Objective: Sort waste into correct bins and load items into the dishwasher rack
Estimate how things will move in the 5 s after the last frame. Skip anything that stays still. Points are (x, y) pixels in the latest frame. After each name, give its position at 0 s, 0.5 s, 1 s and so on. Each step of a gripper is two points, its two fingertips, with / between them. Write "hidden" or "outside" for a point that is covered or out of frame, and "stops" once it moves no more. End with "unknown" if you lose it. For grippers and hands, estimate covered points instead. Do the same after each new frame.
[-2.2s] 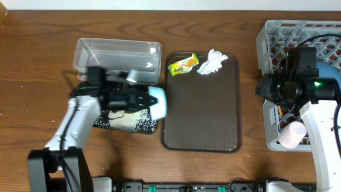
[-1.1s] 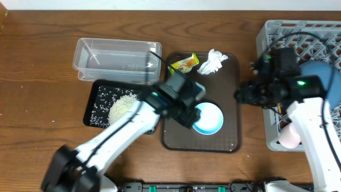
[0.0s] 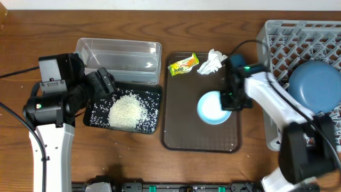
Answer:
small light blue bowl: (214, 108) (264, 76) (315, 46) (311, 44) (300, 46) (294, 51) (288, 59) (281, 63) stops
robot's right gripper: (230, 108)/(230, 108) (316, 76)/(316, 76) (333, 51)/(333, 51) (322, 49)/(322, 49) (304, 48)/(304, 48) (300, 51)/(304, 51) (278, 47)/(294, 46) (262, 42)/(283, 39) (209, 91)/(238, 81) (253, 105)/(290, 99) (272, 127)/(308, 129)

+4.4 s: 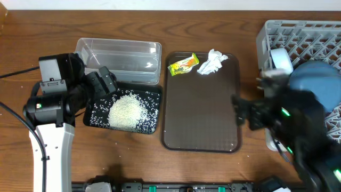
robot's left gripper: (88, 88)/(114, 77) (88, 88)/(114, 77) (88, 88)/(114, 77) (88, 88)/(114, 77) (88, 88)/(114, 77) (116, 71)/(140, 65) (170, 64)/(193, 74) (179, 63)/(195, 72) (190, 66)/(197, 72) (191, 61)/(191, 61) (156, 50)/(159, 52)
robot's right gripper: (235, 97)/(268, 90) (277, 127)/(316, 128) (250, 119)/(280, 118) (246, 110)/(274, 108) stops

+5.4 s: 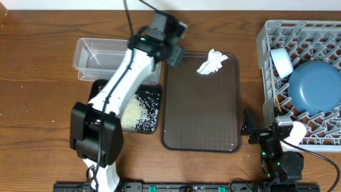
crumpled white napkin: (213, 62) (213, 62) (213, 62) (214, 62) (204, 62) (168, 66) (143, 66) stops
robot's left gripper: (168, 45)/(182, 54) (205, 63)/(216, 74) (205, 66)/(211, 72) (206, 71)/(208, 73) (196, 67)/(197, 67) (142, 43)/(144, 44) (118, 47)/(142, 54) (89, 63)/(122, 68) (81, 65)/(117, 72) (90, 85)/(122, 90) (99, 106)/(127, 110)

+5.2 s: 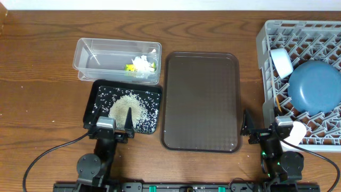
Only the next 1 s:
robot's left gripper: (101, 104)/(129, 108) (111, 108)/(137, 113) (112, 108)/(137, 113)

